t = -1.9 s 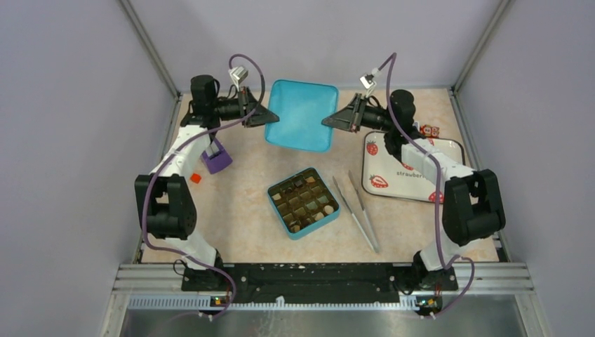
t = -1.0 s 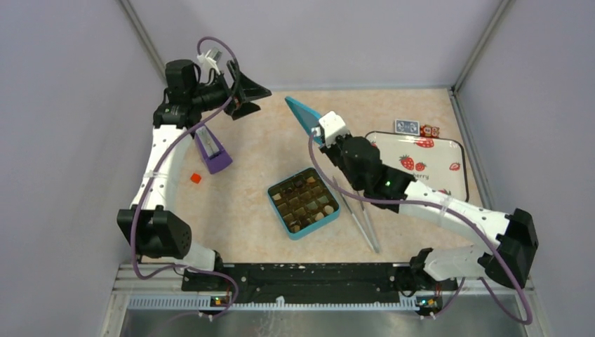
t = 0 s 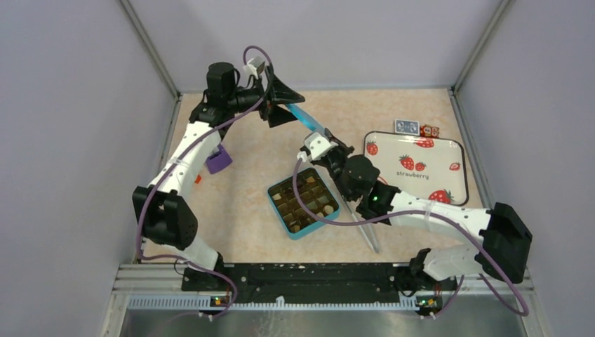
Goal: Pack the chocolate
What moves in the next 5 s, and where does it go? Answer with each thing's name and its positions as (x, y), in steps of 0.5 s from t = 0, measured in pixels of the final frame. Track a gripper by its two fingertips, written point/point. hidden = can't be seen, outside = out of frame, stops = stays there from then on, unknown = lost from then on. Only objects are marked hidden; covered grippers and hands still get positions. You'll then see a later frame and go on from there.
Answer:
blue square lid: (308, 121) (315, 118) (313, 122) (307, 132) (304, 147) (303, 153) (304, 155) (305, 155) (306, 155) (307, 156) (309, 159)
robot's left gripper: (298, 115)/(304, 98) (303, 115)/(304, 111) (301, 115)/(302, 114) (293, 116)/(294, 115) (287, 154)/(288, 154) (288, 156)/(289, 155) (288, 155)/(288, 155) (289, 156)/(289, 156) (289, 158)/(290, 157) (283, 159)/(290, 154) (252, 161)/(270, 153)
robot's right gripper: (323, 130)/(324, 129) (322, 136)/(323, 135) (321, 141)/(334, 128) (339, 142)/(357, 128) (338, 148)/(346, 145) (333, 157)/(333, 154) (331, 155)/(331, 153) (329, 154)/(332, 154) (324, 157)/(323, 158) stops

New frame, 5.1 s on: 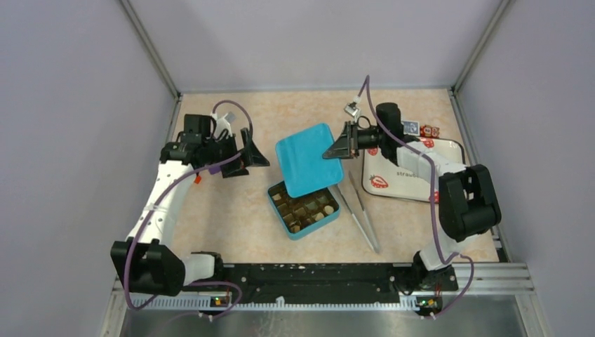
blue square lid: (310, 160) (310, 184) (305, 183) (299, 190) (300, 193) (301, 197) (304, 198) stops
robot's left gripper: (250, 172)/(268, 163) (253, 190)/(270, 181) (254, 196)/(270, 187) (257, 206)/(273, 198) (260, 209)/(274, 200) (260, 213)/(275, 203) (262, 210)/(276, 200) (264, 211)/(278, 201) (265, 213)/(280, 204) (273, 213)/(289, 204) (275, 213)/(291, 205)
robot's right gripper: (322, 157)/(323, 157) (321, 179)/(322, 179) (316, 175)/(316, 175) (312, 182)/(312, 183) (312, 184)/(312, 185) (312, 188)/(313, 188) (316, 189)/(316, 190) (315, 187)/(315, 187) (315, 184)/(315, 184) (316, 185)/(317, 185) (318, 183)/(320, 187)

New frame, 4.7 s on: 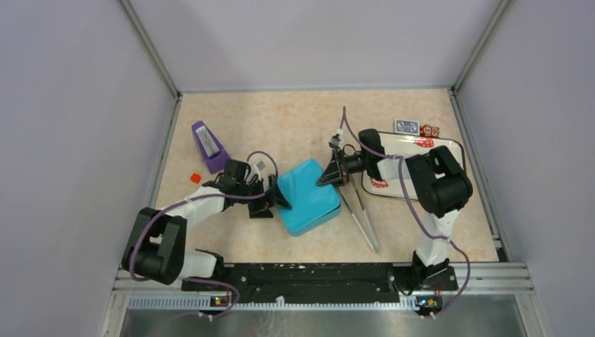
blue chocolate box: (306, 200) (307, 200) (308, 199) (309, 199) (310, 198) (311, 197) (311, 196) (310, 194) (311, 192) stops
robot's left gripper: (274, 215)/(291, 207) (275, 211)/(292, 204) (278, 208)/(296, 201) (280, 207)/(297, 200) (281, 200)/(299, 194) (281, 201)/(299, 195) (280, 200)/(299, 194) (279, 195)/(296, 190) (279, 193)/(295, 188) (278, 192)/(295, 186) (279, 189)/(291, 185)
robot's right gripper: (316, 184)/(317, 186) (322, 183)/(326, 187) (329, 181)/(339, 183) (330, 187)/(340, 189) (332, 190)/(337, 191) (334, 190)/(336, 190) (333, 186)/(338, 187) (335, 185)/(335, 185) (335, 182)/(338, 183) (337, 178)/(345, 179) (342, 169)/(347, 169)

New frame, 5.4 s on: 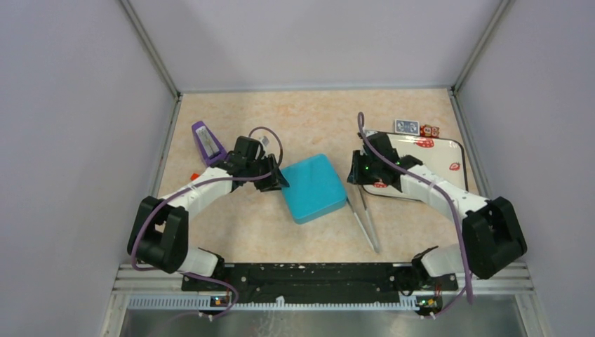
robot's left gripper: (282, 187)/(289, 185) (285, 184)/(291, 182) (290, 179)/(296, 177) (294, 175)/(300, 173) (295, 173)/(302, 171) (294, 172)/(300, 170) (293, 170)/(300, 168) (280, 152)/(289, 150) (266, 164)/(276, 160) stops
robot's right gripper: (349, 179)/(353, 179) (347, 185)/(350, 185) (354, 179)/(357, 179) (340, 180)/(343, 179) (336, 167)/(339, 166) (333, 180)/(336, 179) (329, 160)/(333, 160) (327, 155)/(329, 155) (325, 154)/(326, 154) (320, 154)/(321, 154) (321, 136)/(322, 136)

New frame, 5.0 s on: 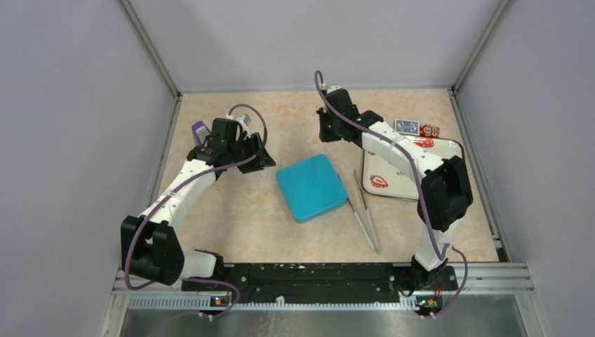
robot's left gripper: (264, 167)/(275, 163) (266, 158)/(278, 153) (277, 155)/(288, 149) (279, 159)/(290, 152) (279, 159)/(290, 153) (277, 161)/(288, 155) (278, 165)/(290, 159) (264, 150)/(282, 144) (282, 158)/(298, 155) (283, 167)/(299, 164) (284, 166)/(300, 163)
robot's right gripper: (321, 136)/(322, 136) (331, 166)/(335, 165) (335, 221)/(339, 219) (324, 221)/(329, 219) (322, 215)/(327, 213) (322, 211)/(327, 209) (319, 205)/(323, 203) (320, 201)/(325, 199) (335, 176)/(340, 175) (330, 163)/(334, 163) (325, 160)/(329, 159)

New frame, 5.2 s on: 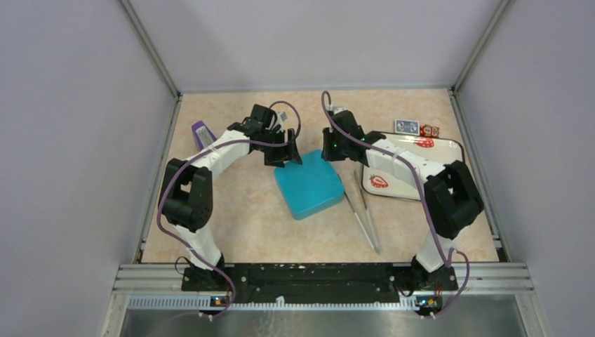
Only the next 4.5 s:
robot's left gripper: (284, 165)/(301, 162) (286, 164)/(302, 161) (286, 164)/(302, 161) (286, 164)/(302, 161) (286, 164)/(302, 161) (286, 164)/(303, 161) (282, 158)/(300, 155) (257, 156)/(279, 155) (255, 162)/(277, 160) (241, 151)/(265, 147)
robot's right gripper: (323, 156)/(327, 155) (319, 150)/(321, 149) (318, 147)/(319, 147) (316, 152)/(317, 152) (317, 131)/(318, 131) (318, 152)/(320, 152) (328, 140)/(336, 139) (336, 165)/(343, 165) (332, 175)/(344, 174) (376, 130)/(407, 136)

